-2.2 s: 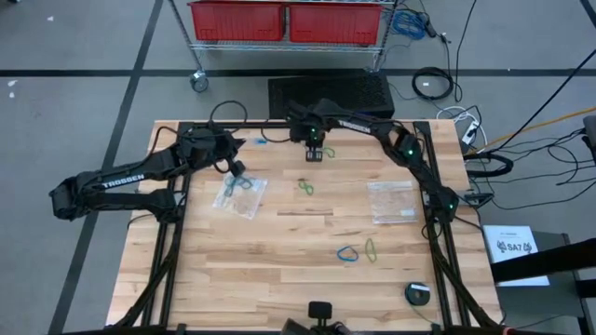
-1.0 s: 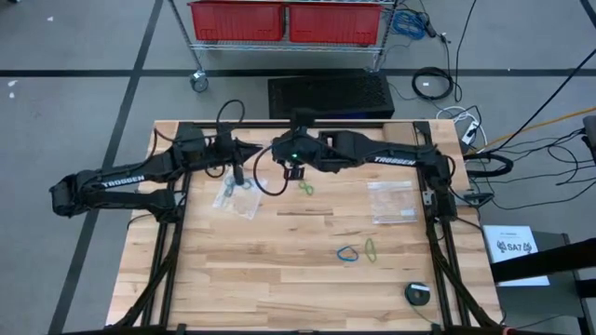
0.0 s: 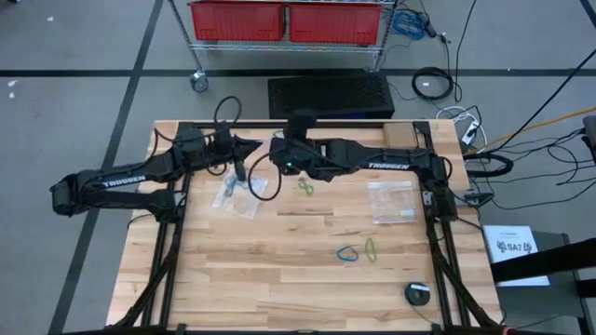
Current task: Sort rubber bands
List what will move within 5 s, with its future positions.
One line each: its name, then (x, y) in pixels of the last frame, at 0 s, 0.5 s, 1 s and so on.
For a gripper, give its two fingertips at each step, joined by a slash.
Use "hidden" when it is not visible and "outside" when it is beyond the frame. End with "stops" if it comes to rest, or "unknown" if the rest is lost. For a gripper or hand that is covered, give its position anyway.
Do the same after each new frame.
robot's right gripper: (285, 130)/(285, 130) (286, 130)/(286, 130) (285, 137)/(285, 137) (287, 128)/(287, 128) (287, 128)/(287, 128) (286, 124)/(286, 124) (285, 125)/(285, 125) (285, 127)/(285, 127) (285, 132)/(285, 132) (287, 126)/(287, 126) (304, 143)/(304, 143)

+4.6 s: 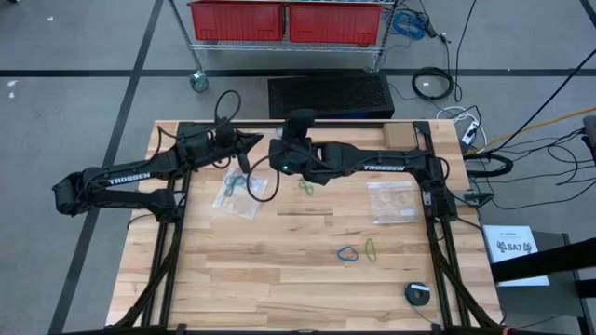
clear plastic bag with blue label: (275, 144) (284, 155) (290, 168) (297, 174) stops
blue rubber band: hidden hidden (306, 175) (303, 167) (303, 164) (301, 165) (299, 168) (299, 165) (298, 163) (294, 167) (291, 174)
robot's left gripper: (262, 135)/(262, 135) (270, 148)/(270, 148) (273, 161)/(274, 161) (284, 167)/(284, 167) stops
robot's right gripper: (289, 125)/(289, 125) (308, 149)/(308, 149) (311, 172)/(311, 172) (308, 163)/(308, 163) (308, 159)/(308, 159) (306, 163)/(306, 163) (303, 164)/(303, 164) (305, 158)/(305, 158) (306, 155)/(306, 155) (298, 164)/(298, 164) (294, 169)/(294, 169)

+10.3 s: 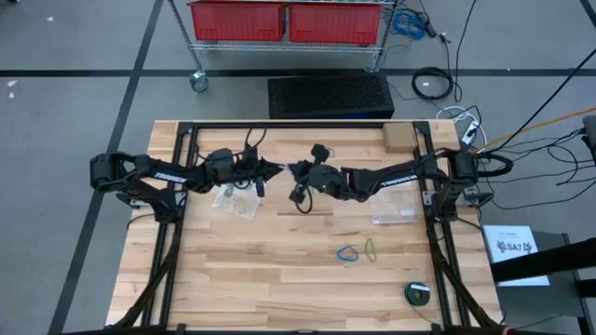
clear plastic bag with blue label: (294, 172) (296, 181) (295, 182) (295, 182) (295, 182) (297, 183) (296, 187) (296, 187) (295, 187) (298, 193) (298, 194)
robot's left gripper: (285, 167)/(285, 167) (282, 178)/(282, 178) (283, 188)/(283, 188) (283, 187)/(283, 187) (286, 184)/(286, 184) (285, 185)/(285, 185) (285, 185)/(285, 185) (285, 185)/(285, 185) (286, 191)/(286, 191) stops
robot's right gripper: (288, 166)/(288, 166) (319, 189)/(319, 189) (336, 209)/(337, 207) (301, 199)/(304, 188) (293, 190)/(295, 186) (300, 185)/(301, 182) (299, 196)/(300, 195) (295, 189)/(295, 189) (294, 182)/(294, 182) (295, 197)/(295, 197) (289, 189)/(290, 186)

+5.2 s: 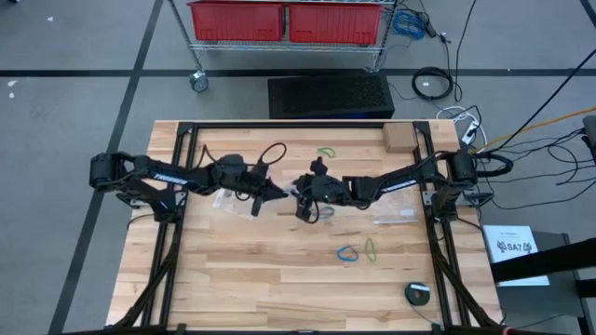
clear plastic bag with blue label: (298, 194) (299, 198) (302, 198) (299, 196) (290, 196) (289, 196) (289, 195) (286, 195) (284, 194) stops
blue rubber band: (324, 212) (324, 212) (324, 212) (324, 212) (323, 213) (319, 217) (306, 220) (289, 197) (284, 196) stops
robot's left gripper: (287, 195)/(287, 195) (286, 198)/(286, 198) (286, 197)/(286, 197) (285, 191)/(285, 191) (272, 190)/(272, 190) stops
robot's right gripper: (288, 191)/(291, 183) (287, 204)/(288, 195) (295, 205)/(297, 191) (323, 213)/(324, 197) (324, 220)/(325, 205) (322, 222)/(322, 217) (308, 222)/(308, 222) (291, 192)/(291, 192) (285, 194)/(285, 194) (284, 196)/(284, 196) (285, 191)/(285, 191)

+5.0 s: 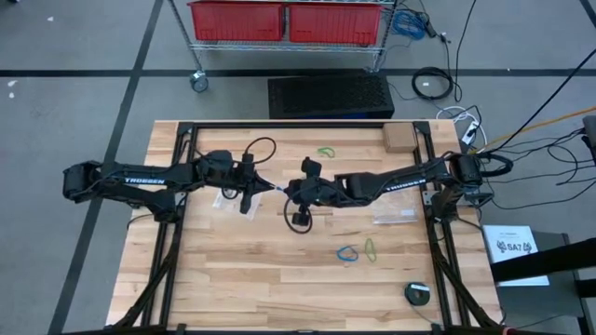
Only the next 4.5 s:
blue rubber band: (283, 192) hidden hidden hidden hidden (295, 195) (293, 197) stops
robot's right gripper: (285, 191)/(285, 191) (285, 193)/(285, 193) (285, 189)/(285, 189) (286, 182)/(286, 181) (285, 192)/(288, 181) (321, 223)/(320, 209) (338, 259)/(341, 244) (341, 261)/(346, 245) (340, 257)/(340, 256) (306, 215)/(306, 215)

